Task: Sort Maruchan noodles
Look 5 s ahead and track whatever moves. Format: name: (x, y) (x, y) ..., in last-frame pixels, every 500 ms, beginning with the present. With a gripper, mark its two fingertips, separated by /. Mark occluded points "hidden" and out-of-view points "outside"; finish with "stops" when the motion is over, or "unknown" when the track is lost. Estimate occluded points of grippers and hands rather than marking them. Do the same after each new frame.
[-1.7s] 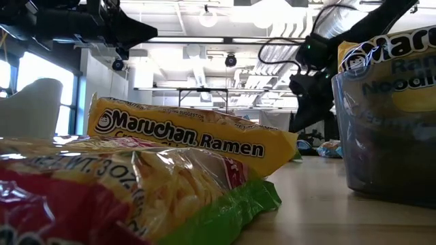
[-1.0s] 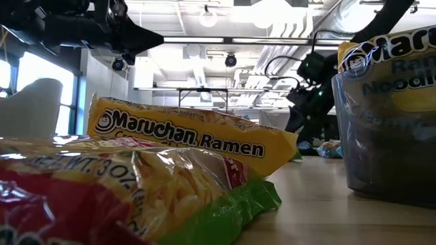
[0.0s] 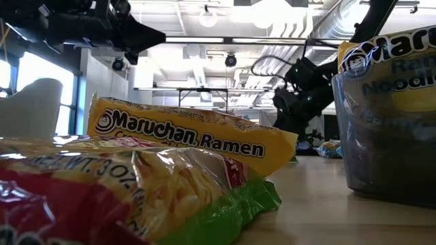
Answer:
green-edged lime chili shrimp ramen packet: (264, 150) (250, 125) (237, 100) (224, 85) (214, 76) (201, 59) (188, 28) (181, 7) (179, 2) (184, 13) (192, 23)
robot's left gripper: (167, 39)/(167, 37) (191, 63)/(189, 57) (202, 62)/(202, 56) (206, 57)/(205, 48) (215, 65)/(214, 58) (210, 48)/(210, 47) (186, 7)/(186, 4) outside outside (179, 0)/outside (172, 29)/(171, 5)
robot's right gripper: (263, 144)/(264, 144) (252, 113)/(252, 113) (239, 88)/(239, 88) (223, 58)/(223, 58) (212, 52)/(212, 52) (230, 31)/(230, 34) (254, 24)/(252, 38) outside/(218, 15) outside/(193, 14) (192, 25)/(195, 27) (209, 46)/(211, 41)

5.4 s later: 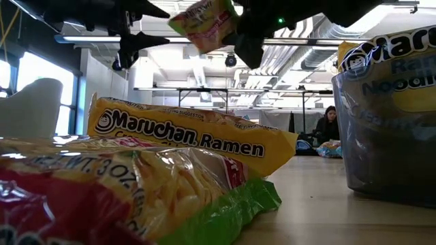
green-edged lime chili shrimp ramen packet: (204, 24) (204, 24) (204, 26) (200, 21) (202, 21) (193, 28) (165, 17) (163, 12) (170, 8) (176, 6) (181, 7)
robot's left gripper: (170, 40)/(170, 18) (187, 13)/outside (200, 28)/outside (209, 29)/(209, 2) (208, 29)/(209, 16) (195, 32)/(196, 22) (155, 26)/(157, 16) (156, 13)/(158, 4) (165, 10)/(167, 0) (165, 7)/outside (166, 4)/outside
robot's right gripper: (224, 43)/(226, 37) (227, 42)/(228, 35) (225, 45)/(226, 38) (219, 35)/(220, 28) (218, 39)/(220, 26) (228, 41)/(231, 28) (230, 41)/(230, 40) (219, 26)/(221, 15) (186, 30)/(187, 1) (177, 21)/(178, 4) (184, 12)/(186, 3)

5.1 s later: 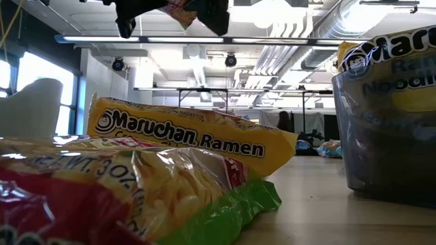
green-edged lime chili shrimp ramen packet: (183, 7) (183, 13) (183, 20) (179, 23) (176, 16) (174, 12) hidden hidden hidden hidden hidden
robot's left gripper: (166, 4)/outside (155, 46)/(153, 43) outside outside outside outside outside outside outside outside outside
robot's right gripper: (188, 9)/(190, 1) (216, 7)/(219, 4) (200, 28)/(203, 30) (189, 18)/(191, 21) (185, 5)/(188, 9) (186, 4)/(191, 9) (214, 22)/(216, 22) (202, 37)/(202, 37) (194, 40)/(194, 40) stops

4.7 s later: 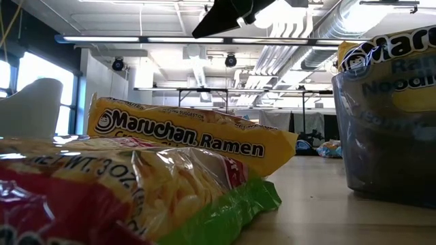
white plastic bin: (26, 124) (23, 123) (20, 121) (17, 120) (8, 118) stops
robot's left gripper: outside outside outside outside outside outside outside outside (93, 7)/(91, 2) (144, 122)/(130, 111) (177, 141)/(156, 135)
robot's right gripper: (195, 40)/(195, 40) (194, 40)/(194, 40) (195, 40)/(195, 40) (196, 43)/(196, 43) (195, 43)/(195, 43) (196, 43)/(196, 43) (197, 45)/(197, 45) (204, 69)/(204, 69) (229, 68)/(229, 68) (241, 72)/(241, 72) (244, 78)/(244, 78)

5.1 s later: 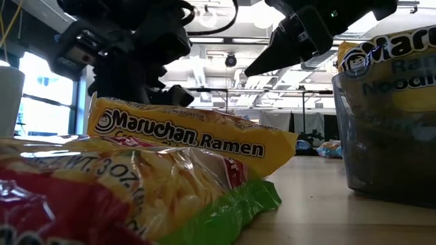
yellow creamy chicken ramen packet: (192, 136) (195, 133) (201, 126) (202, 119) (202, 117) (204, 116) (205, 117) (204, 100) (208, 79) (246, 57) (325, 32)
robot's left gripper: (178, 140)/(154, 133) (172, 137)/(171, 137) (195, 87)/(195, 87) (198, 76)/(198, 76) (200, 77)/(200, 77) (206, 72)/(206, 72) (207, 69)/(207, 69) (200, 46)/(200, 46) (169, 0)/outside (162, 18)/(162, 18) (159, 25)/(159, 25)
robot's right gripper: (245, 79)/(245, 79) (245, 81)/(245, 81) (253, 76)/(248, 93) (236, 87)/(216, 113) (232, 100)/(206, 128) (230, 89)/(202, 118) (225, 105)/(201, 133) (218, 99)/(209, 109) (212, 63)/(205, 75) (239, 48)/(239, 59) (327, 15)/(331, 24)

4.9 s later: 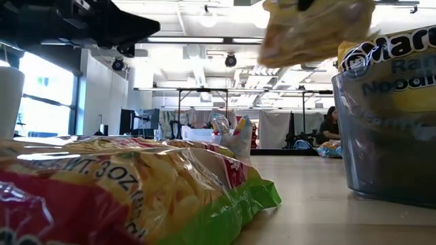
yellow creamy chicken ramen packet: (318, 29) (352, 48) (385, 68) (391, 84) (390, 99) (390, 99) hidden hidden hidden hidden hidden
yellow creamy chicken ramen packet: (394, 101) (394, 101) (394, 101) (392, 100) (390, 99) (388, 97) stops
robot's left gripper: (160, 25)/(160, 25) (156, 22)/(156, 22) (158, 26)/(158, 26) (158, 27)/(158, 27) (158, 27)/(158, 27) (158, 27)/(158, 27) (158, 27)/(158, 27) (160, 45)/(160, 45) (161, 101)/(162, 100) (187, 126)/(190, 121) (203, 151)/(206, 150)
robot's right gripper: (306, 19)/(310, 29) (404, 36)/(412, 44) (417, 58)/(426, 66) (423, 87)/(431, 92) (424, 103)/(430, 109) outside outside/(383, 3) (263, 77)/(263, 77) (254, 120)/(254, 120) stops

